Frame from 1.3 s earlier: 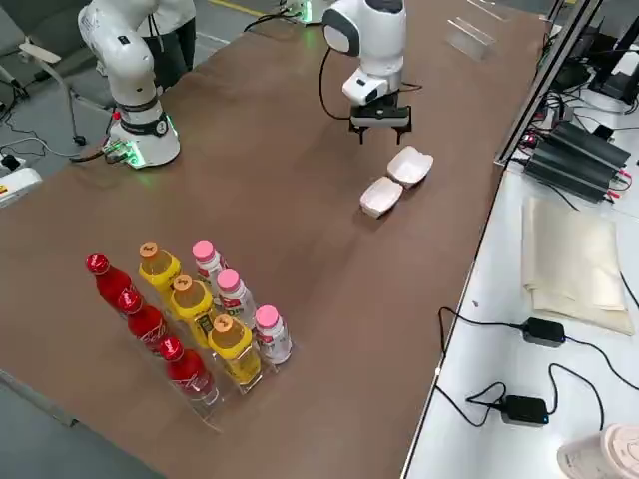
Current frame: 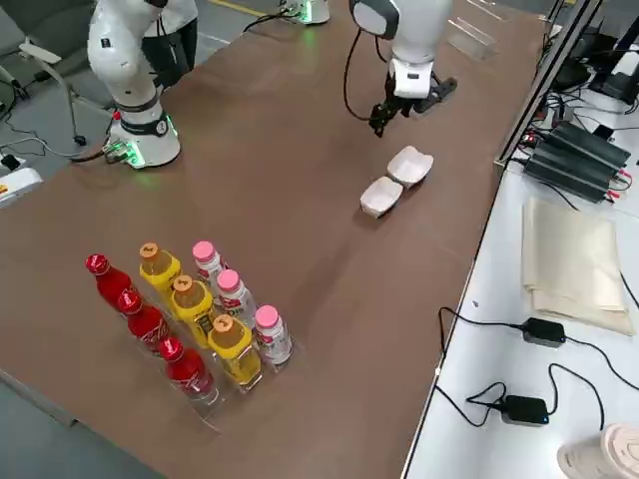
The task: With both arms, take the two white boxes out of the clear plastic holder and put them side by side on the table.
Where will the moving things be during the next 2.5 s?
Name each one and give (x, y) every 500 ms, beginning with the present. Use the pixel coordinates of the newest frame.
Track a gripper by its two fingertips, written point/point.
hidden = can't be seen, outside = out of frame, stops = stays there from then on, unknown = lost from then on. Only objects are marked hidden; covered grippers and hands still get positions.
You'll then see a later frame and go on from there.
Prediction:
robot's right gripper: (379, 132)/(403, 114) (392, 130)/(412, 108) (381, 125)/(402, 102) (356, 99)/(380, 76) (325, 72)/(353, 49) (312, 77)/(341, 55)

